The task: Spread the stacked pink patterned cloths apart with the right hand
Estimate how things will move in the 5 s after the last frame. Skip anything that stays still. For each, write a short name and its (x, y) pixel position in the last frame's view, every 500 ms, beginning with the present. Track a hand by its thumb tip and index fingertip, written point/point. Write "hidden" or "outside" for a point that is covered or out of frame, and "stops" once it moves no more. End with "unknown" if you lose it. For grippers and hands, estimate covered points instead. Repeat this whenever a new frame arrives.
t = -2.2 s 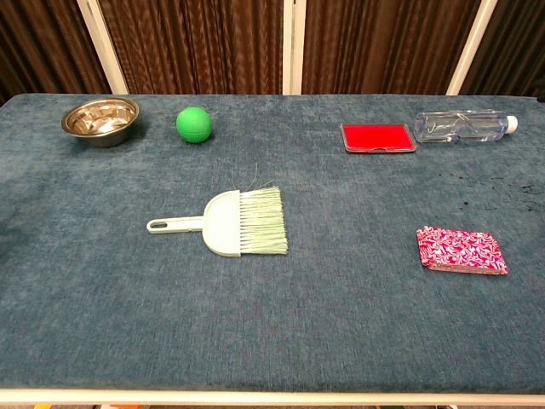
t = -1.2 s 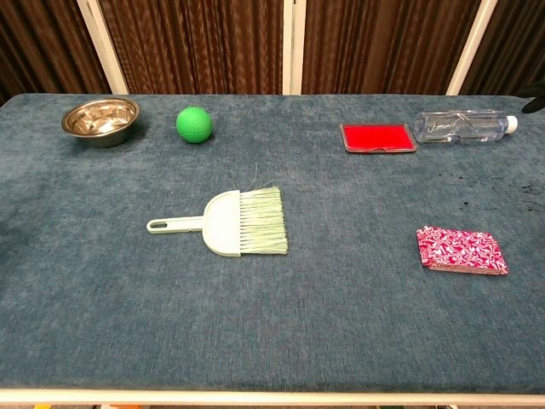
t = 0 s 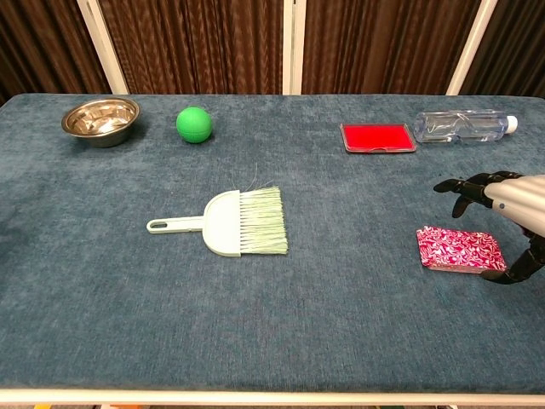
pink patterned cloth: (461, 250) (461, 250) (461, 250) (461, 250) (461, 249) (462, 245) (463, 228) (452, 198) (432, 179) (418, 183) (416, 187)
right robot hand: (481, 274)/(434, 189) (469, 277)/(425, 193) (463, 273)/(421, 191) (461, 274)/(428, 217) (461, 274)/(433, 225) (462, 268)/(436, 224) (463, 252)/(438, 207) (450, 219)/(429, 178) (431, 197)/(411, 161) (420, 200)/(399, 164) (423, 201)/(398, 156)

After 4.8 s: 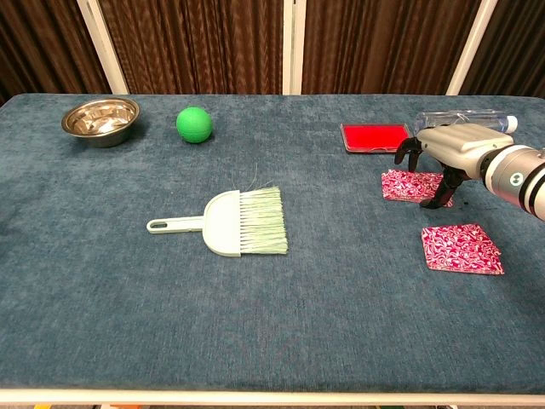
pink patterned cloth: (462, 250) (462, 250) (462, 250) (462, 250) (462, 250) (462, 250) (462, 247) (464, 241) (473, 231) (538, 207) (543, 232)
right robot hand: (421, 204)/(396, 164) (427, 195)/(400, 146) (477, 259)/(436, 204) (476, 273)/(429, 208) (469, 275)/(426, 209) (464, 272)/(431, 223) (462, 268)/(436, 229) (463, 262)/(440, 223) (473, 252)/(449, 213) (543, 233)/(528, 189) outside

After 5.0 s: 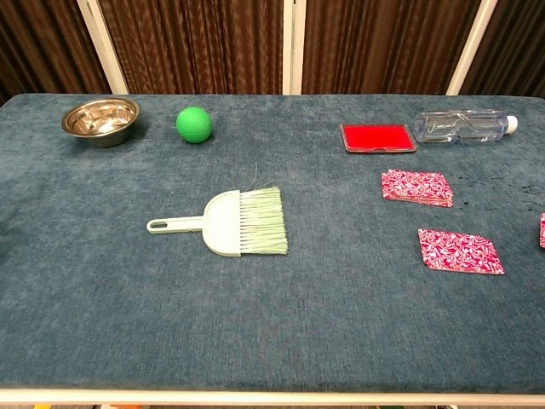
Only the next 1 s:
pink patterned cloth: (543, 232) (541, 242) (540, 245)

